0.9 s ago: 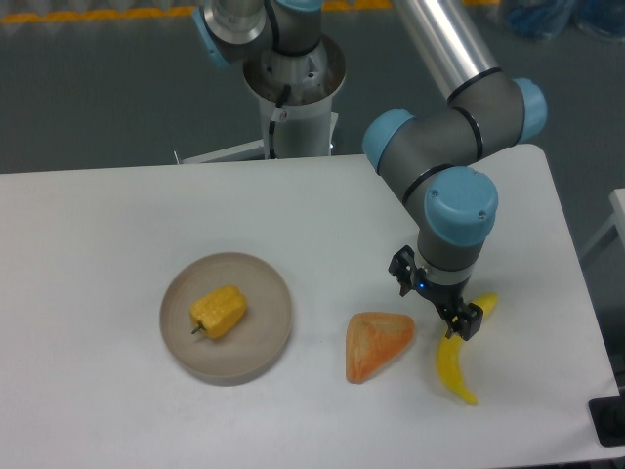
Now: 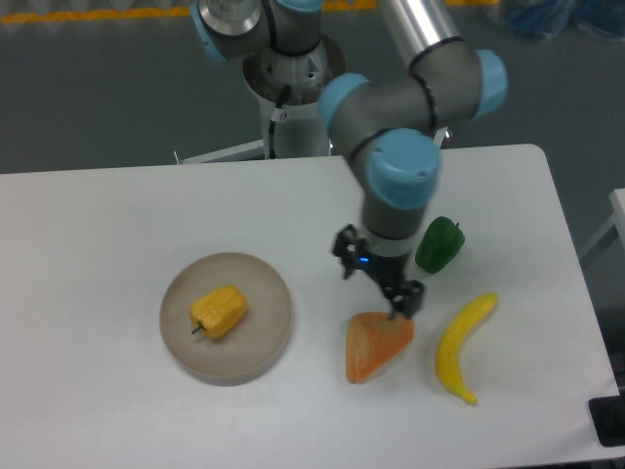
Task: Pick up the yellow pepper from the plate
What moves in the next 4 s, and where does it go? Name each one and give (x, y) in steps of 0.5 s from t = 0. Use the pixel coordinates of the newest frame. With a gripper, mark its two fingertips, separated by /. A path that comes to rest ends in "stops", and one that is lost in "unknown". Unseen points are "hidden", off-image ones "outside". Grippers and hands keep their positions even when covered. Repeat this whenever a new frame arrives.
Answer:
yellow bell pepper: (218, 312) (218, 312) (218, 312) (225, 313) (237, 315) (286, 319) (353, 318) (393, 313) (420, 311)
gripper: (393, 310)/(351, 274) (282, 318)/(244, 281) (247, 324)/(210, 290) (238, 325)/(201, 292) (224, 313)/(218, 307) (299, 320)/(292, 315) (404, 316)/(396, 312) (427, 317)/(420, 312) (431, 311)/(425, 305)

